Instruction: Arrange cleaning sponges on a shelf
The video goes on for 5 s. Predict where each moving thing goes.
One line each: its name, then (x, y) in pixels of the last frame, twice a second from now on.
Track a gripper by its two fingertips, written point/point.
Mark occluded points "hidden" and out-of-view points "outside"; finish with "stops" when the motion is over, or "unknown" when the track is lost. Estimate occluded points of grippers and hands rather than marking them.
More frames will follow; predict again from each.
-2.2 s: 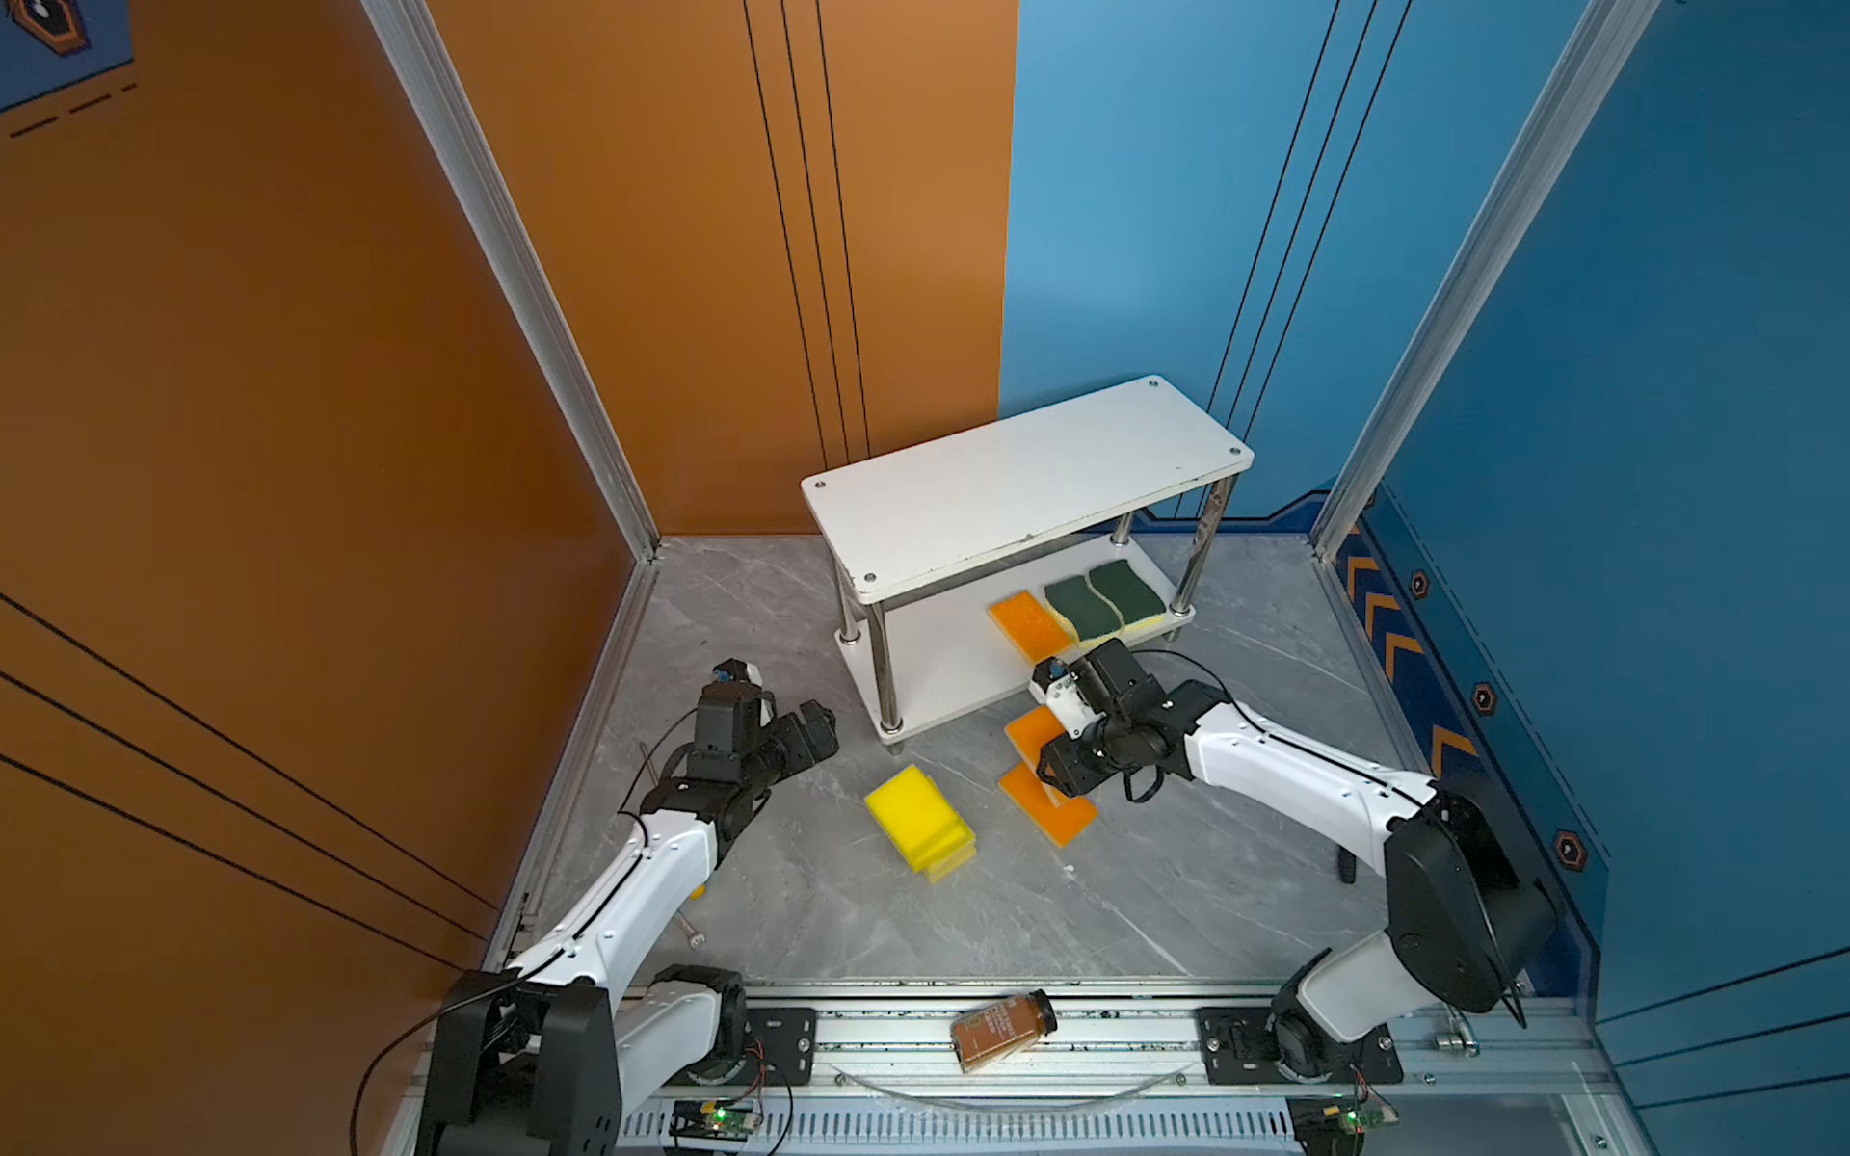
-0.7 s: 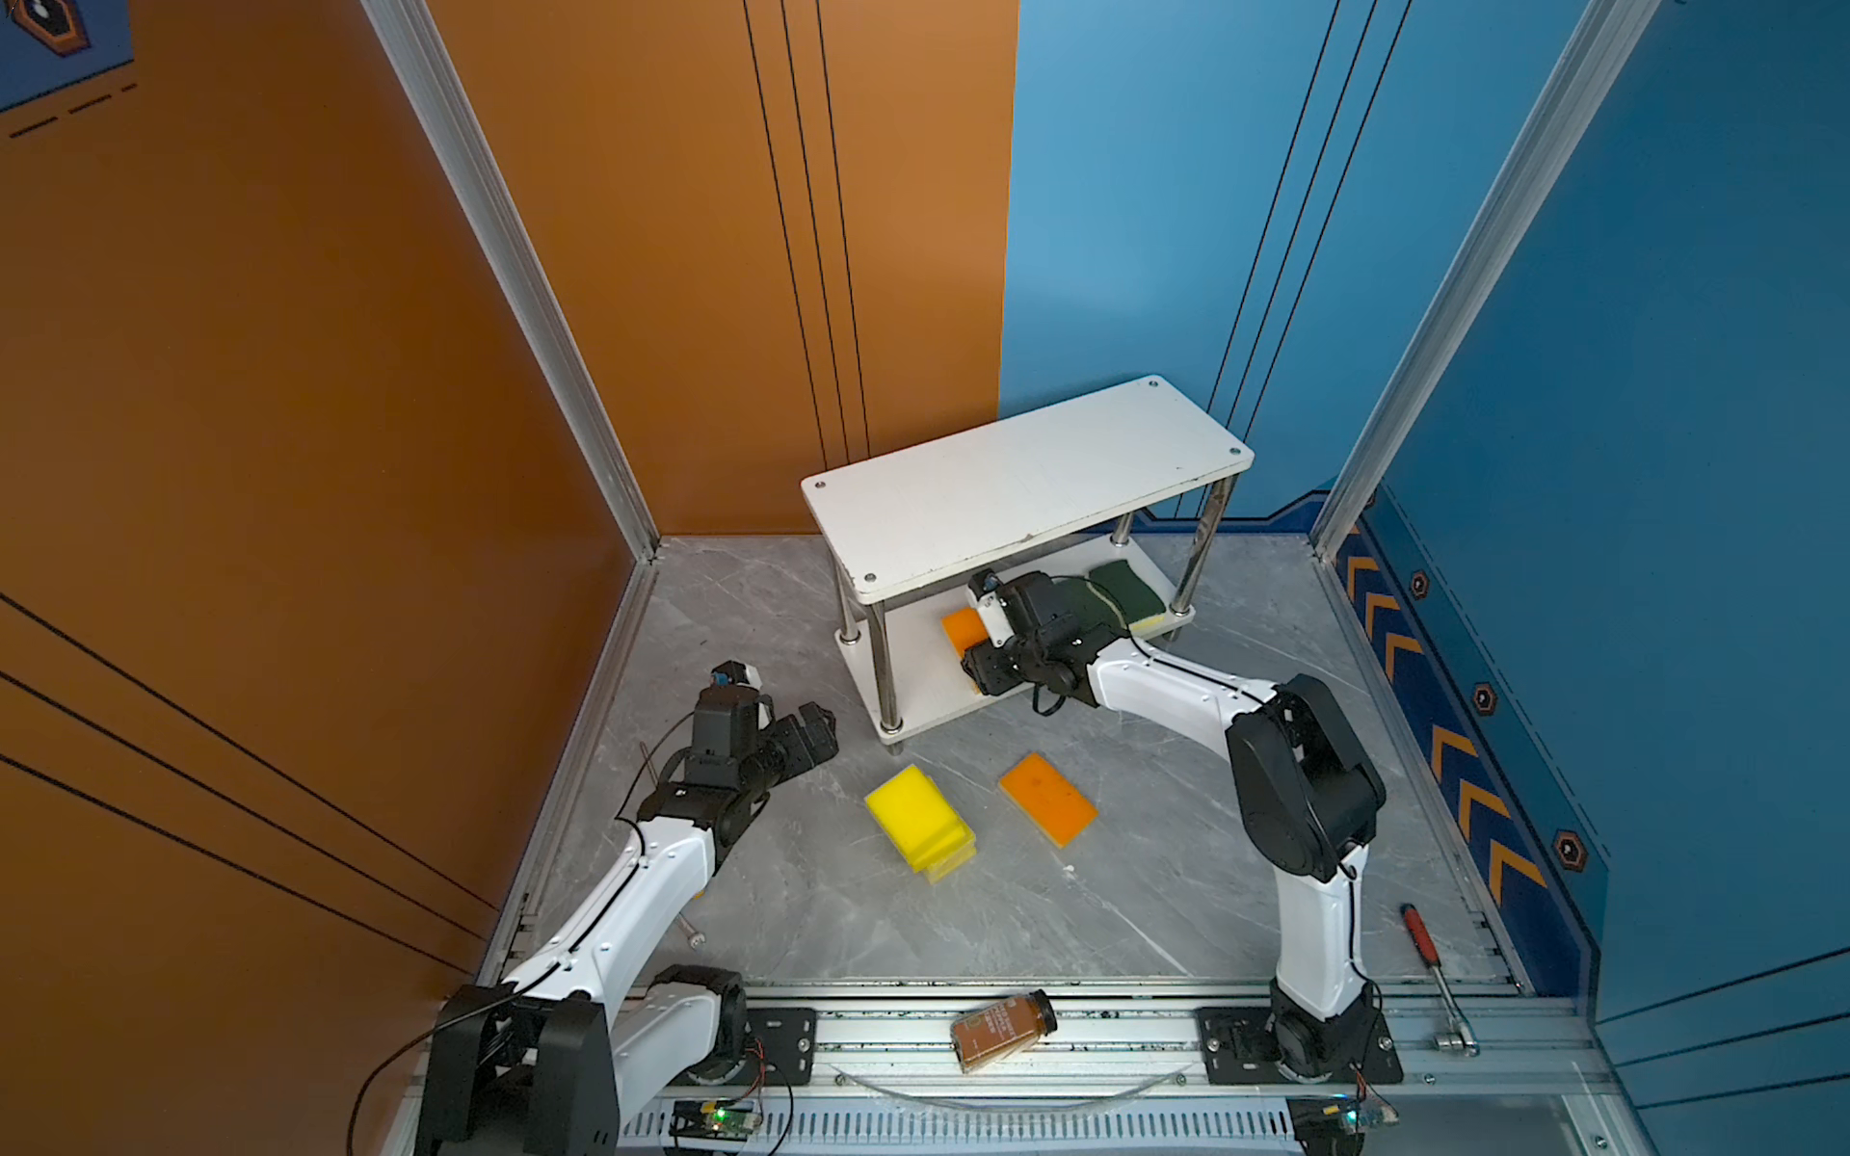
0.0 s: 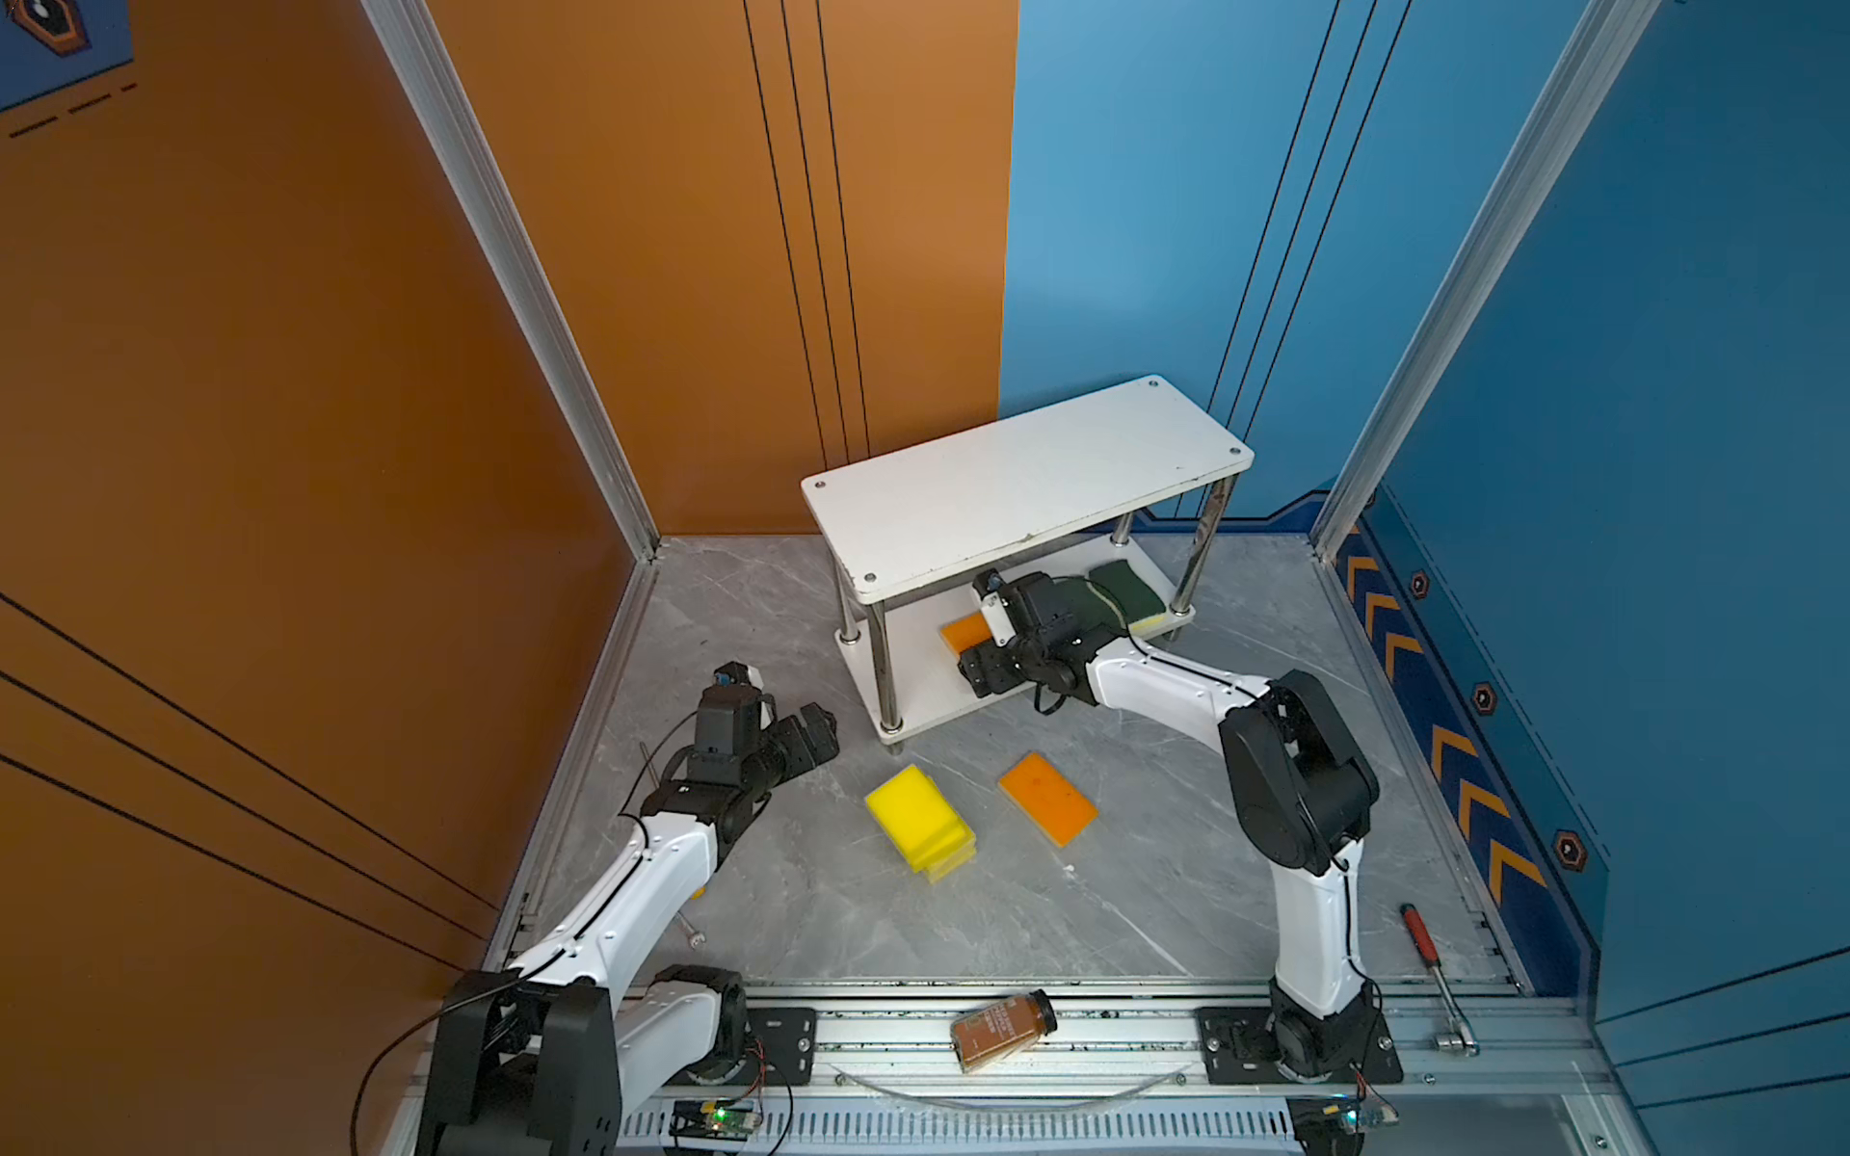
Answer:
robot's right gripper: (964, 664)/(1014, 640) (980, 644)/(1039, 612) (1022, 713)/(1082, 675) (1047, 816)/(1107, 781) (1054, 811)/(1113, 790) (1026, 834)/(1082, 802) (1017, 837)/(1071, 797) stops

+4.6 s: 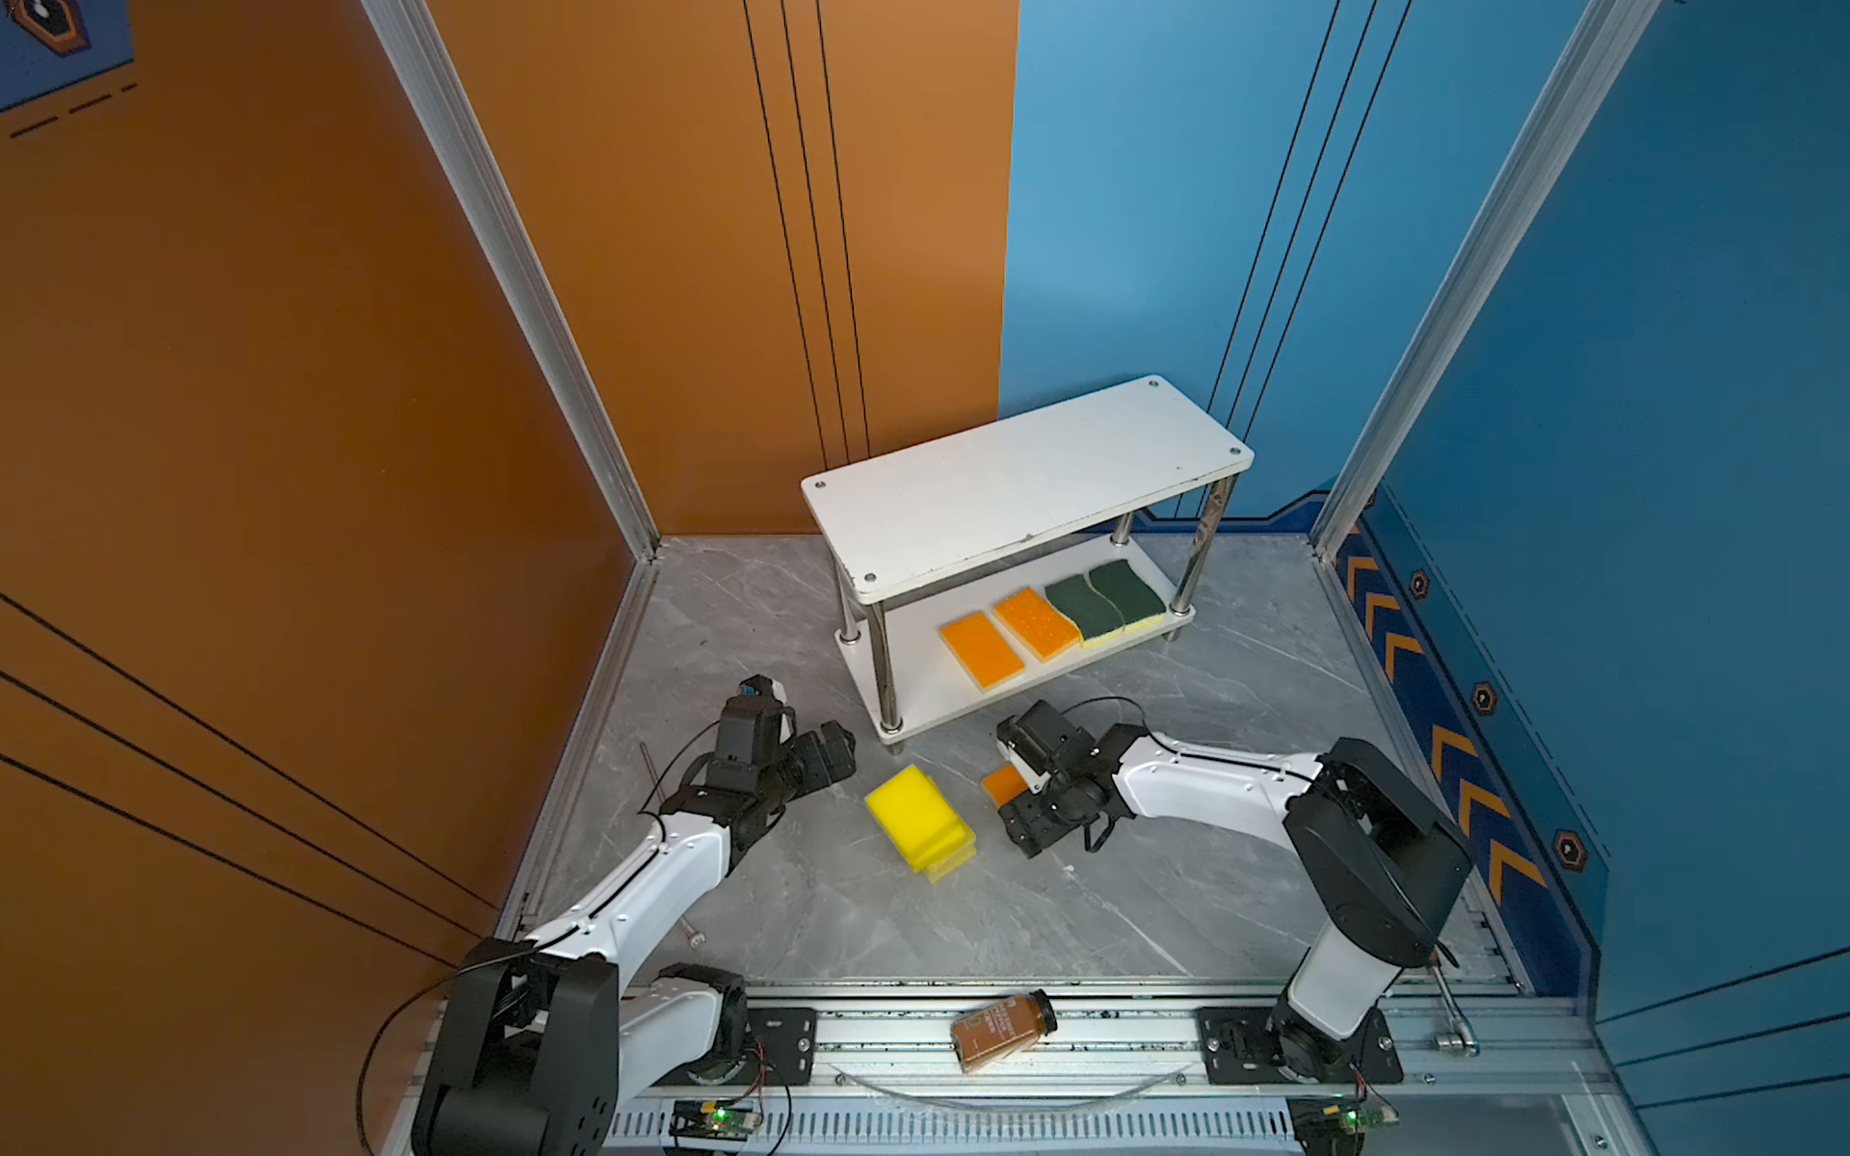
orange sponge: (1026, 803) (1023, 803) (1014, 778) (999, 743) (965, 683) (944, 675) (933, 670) stops
robot's right gripper: (1015, 835)/(1065, 801) (1019, 835)/(1061, 807) (1030, 828)/(1064, 807) (998, 767)/(1032, 749) (962, 710)/(997, 694) (936, 708)/(971, 693) (927, 698)/(962, 683) (918, 694)/(953, 680) stops

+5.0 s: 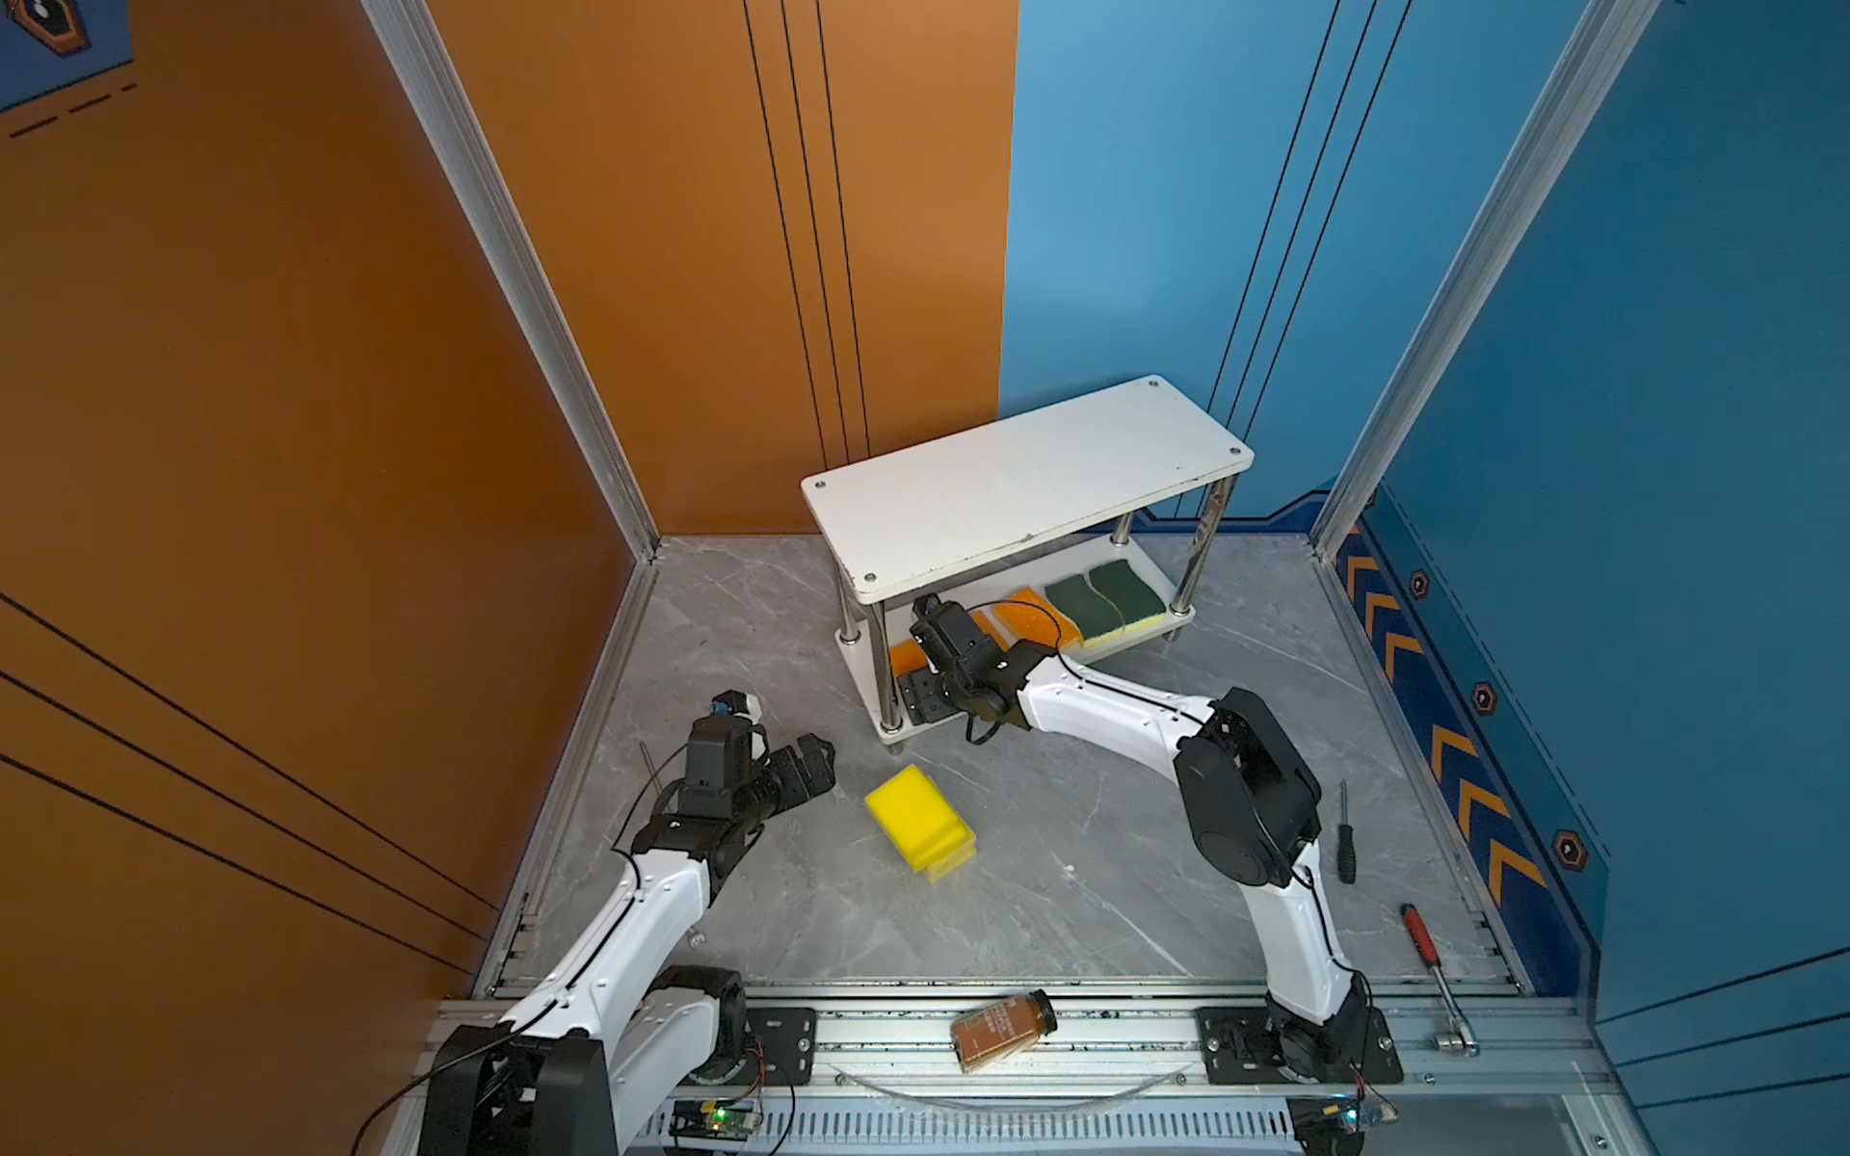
yellow sponge: (916, 812) (916, 812) (916, 812) (916, 812) (917, 811) (919, 809) (923, 807) (931, 802) (956, 791) (1006, 772) (1044, 759)
yellow sponge: (922, 824) (922, 824) (922, 824) (922, 824) (923, 823) (925, 821) (929, 821) (937, 817) (962, 806) (1011, 788) (1047, 775)
yellow sponge: (928, 835) (928, 835) (928, 835) (928, 835) (929, 834) (931, 832) (933, 832) (940, 828) (965, 817) (1013, 800) (1050, 788)
robot's left gripper: (771, 775)/(831, 749) (773, 784)/(832, 758) (779, 798)/(837, 766) (783, 837)/(840, 796) (799, 851)/(856, 809) (807, 851)/(868, 810) (811, 865)/(874, 825) (816, 865)/(882, 830) (839, 848)/(906, 820) (891, 812)/(958, 793) (947, 783)/(1013, 767)
robot's right gripper: (907, 692)/(959, 673) (910, 691)/(971, 668) (925, 698)/(987, 671) (967, 725)/(1029, 692) (1021, 716)/(1086, 691) (1046, 712)/(1112, 694) (1054, 713)/(1120, 698) (1065, 719)/(1131, 705) (1077, 719)/(1143, 707) (1086, 717)/(1152, 709) (1106, 709)/(1173, 706)

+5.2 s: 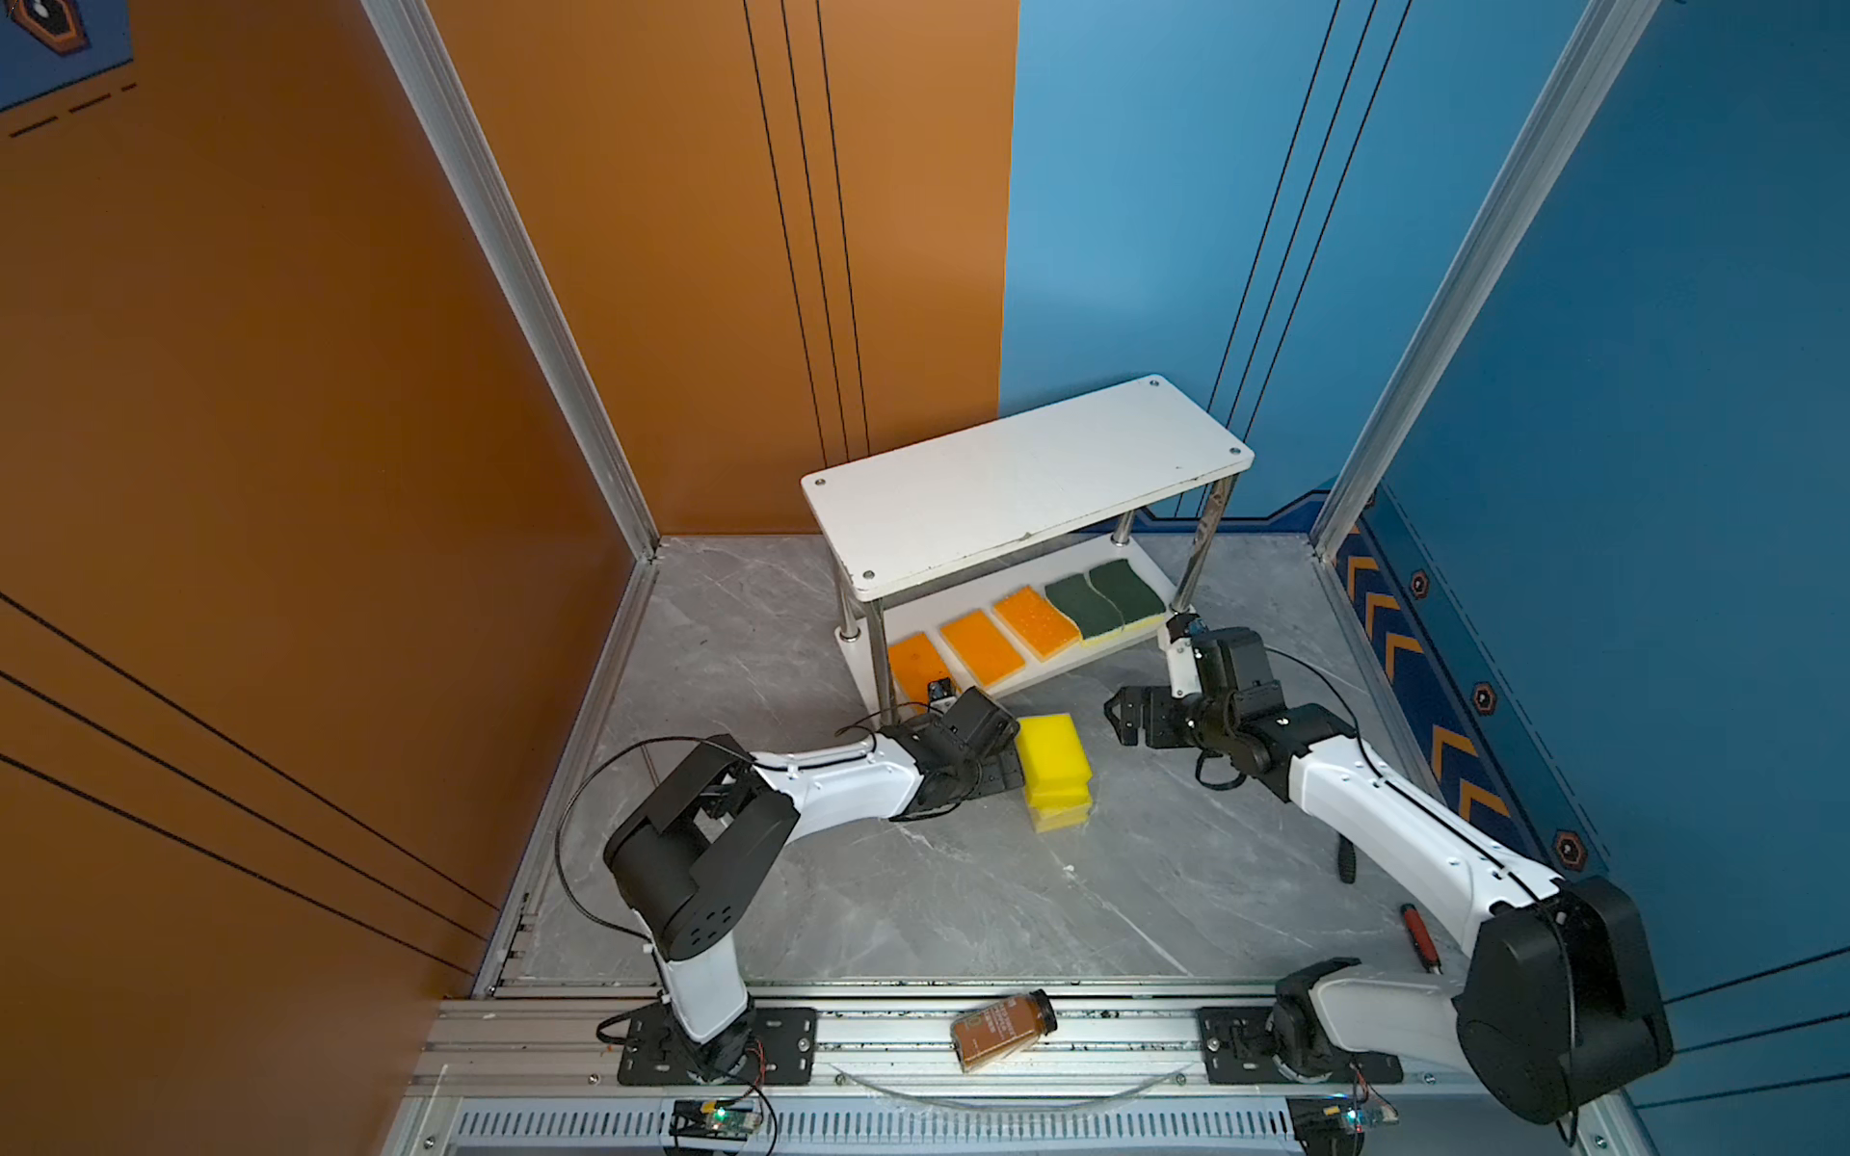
yellow sponge: (1052, 757) (1048, 760) (1044, 763) (1045, 763) (1046, 763) (1047, 763) (1048, 762) (1049, 761) (1052, 755) (1067, 731) (1093, 677)
robot's left gripper: (947, 786)/(1012, 769) (934, 807)/(1000, 792) (895, 833)/(968, 841) (834, 780)/(908, 776) (832, 756)/(901, 746) (839, 746)/(906, 736) stops
robot's right gripper: (1110, 709)/(1176, 707) (1104, 709)/(1168, 710) (1058, 697)/(1126, 689) (1001, 739)/(1075, 717) (1010, 752)/(1084, 728) (1010, 761)/(1083, 738) (1012, 767)/(1082, 745) (1022, 762)/(1079, 745) (1033, 757)/(1075, 744) (1043, 746)/(1081, 736) (1074, 687)/(1114, 680)

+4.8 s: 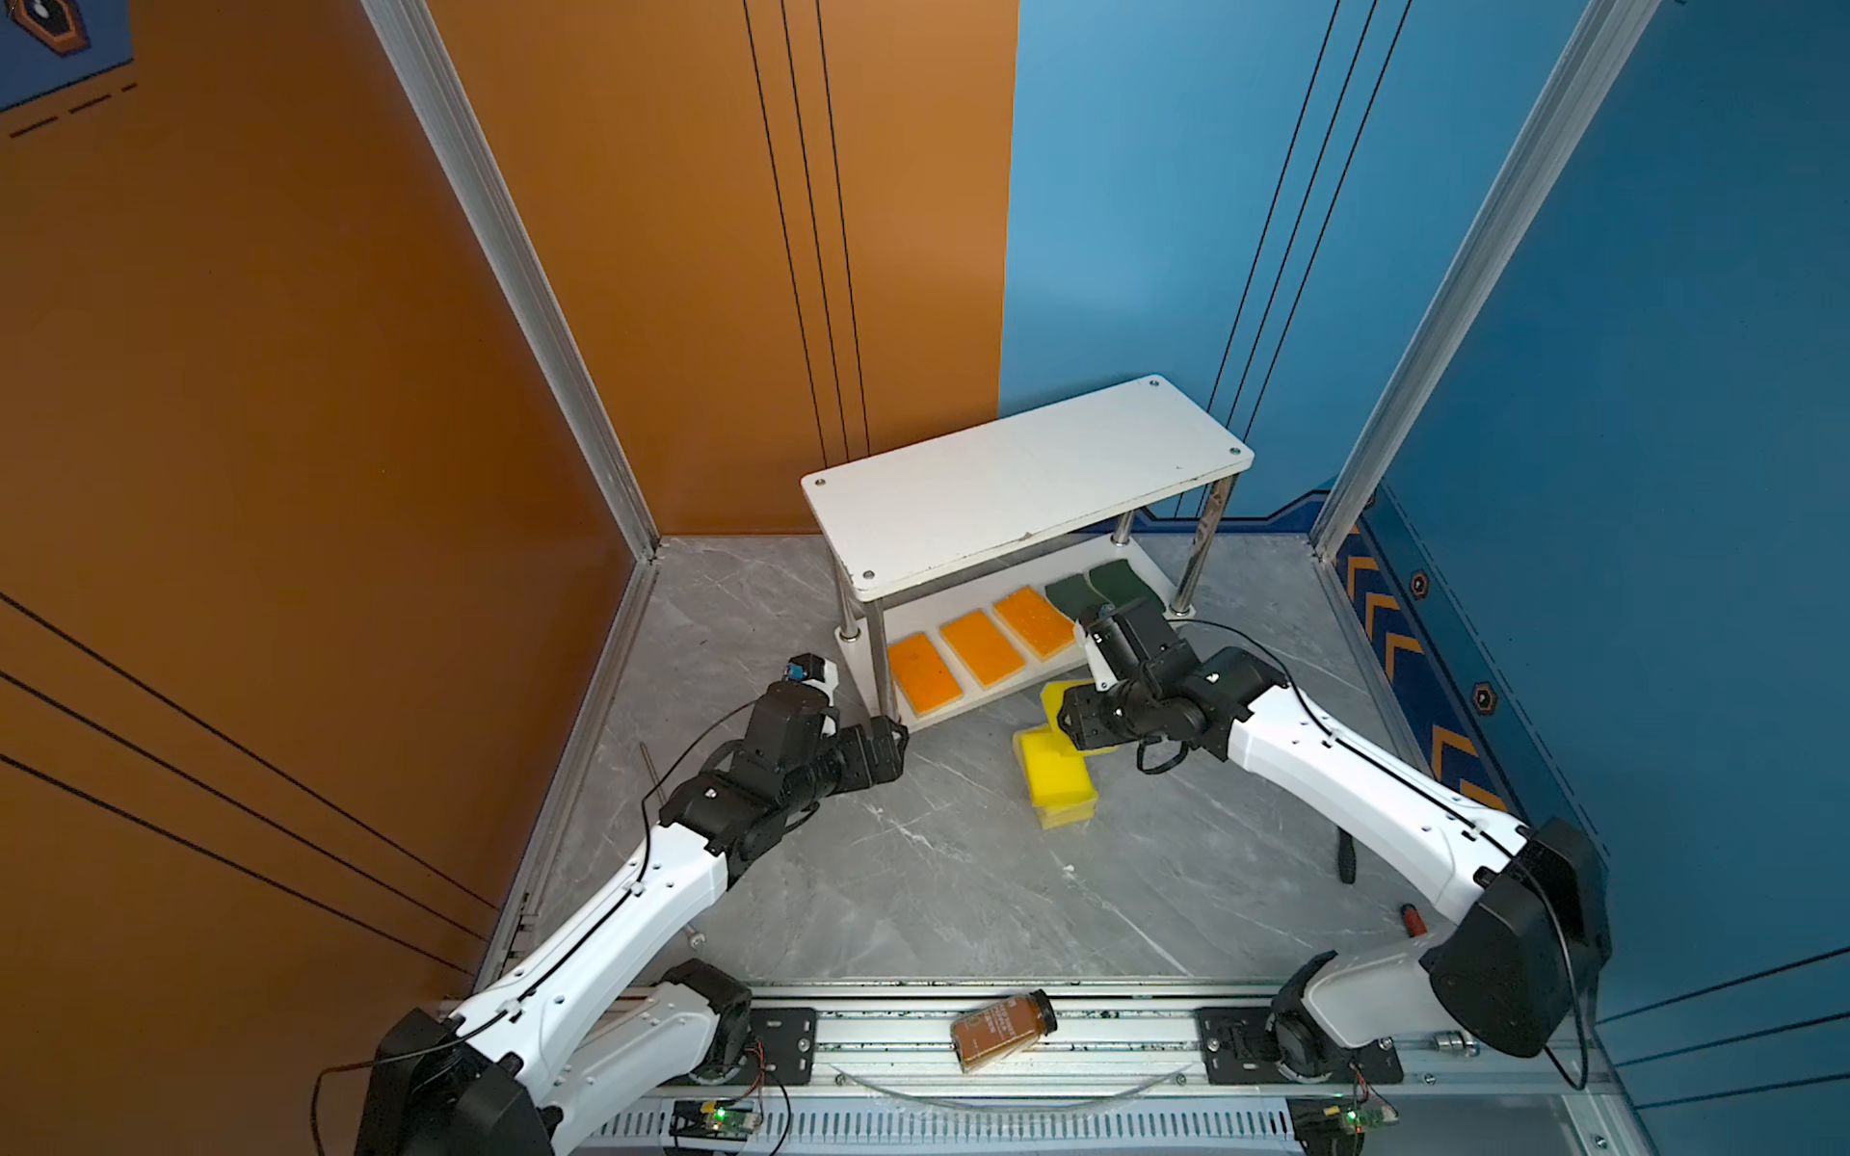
yellow sponge: (1075, 717) (1119, 618) (1185, 523) (1185, 480) (1179, 448) stops
robot's right gripper: (1063, 721)/(1100, 714) (1108, 623)/(1147, 616) (1171, 529)/(1214, 525) (1180, 470)/(1226, 456) (1163, 456)/(1207, 437) (1160, 444)/(1203, 425) (1146, 445)/(1195, 424) (1136, 446)/(1200, 419) (1130, 442)/(1199, 414) (1156, 430)/(1238, 401) (1141, 558)/(1225, 543)

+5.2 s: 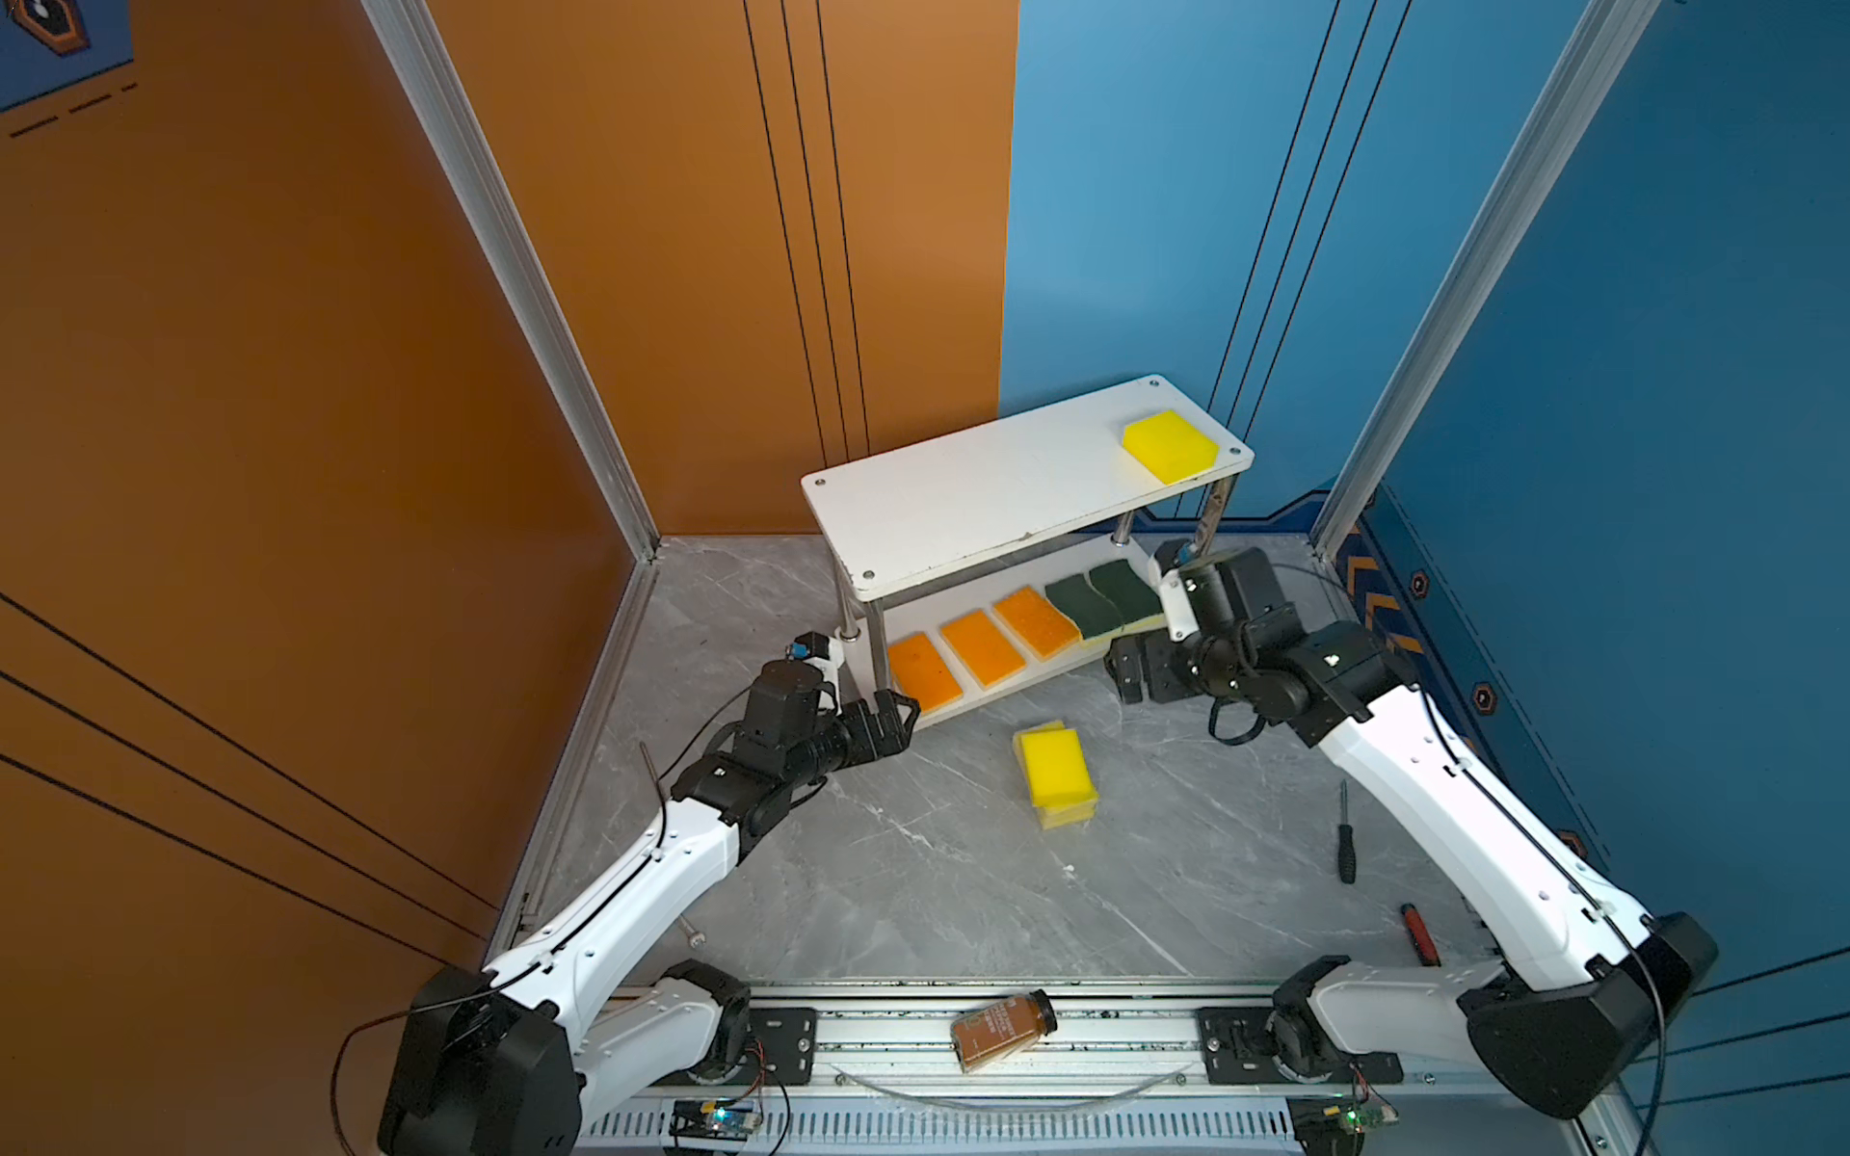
yellow sponge: (1052, 772) (1052, 772) (1052, 772) (1052, 772) (1053, 770) (1057, 765) (1084, 695) (1129, 569) (1135, 485) (1117, 460) (1104, 454)
robot's right gripper: (1110, 661)/(1190, 645) (1042, 758)/(1117, 736) (1026, 782)/(1098, 759) (1025, 789)/(1093, 767) (1041, 783)/(1081, 771) (1048, 771)/(1084, 760) (1077, 716)/(1112, 704) (1129, 580)/(1166, 569) (1132, 499)/(1169, 487) (1091, 486)/(1127, 468) (1105, 470)/(1141, 453)

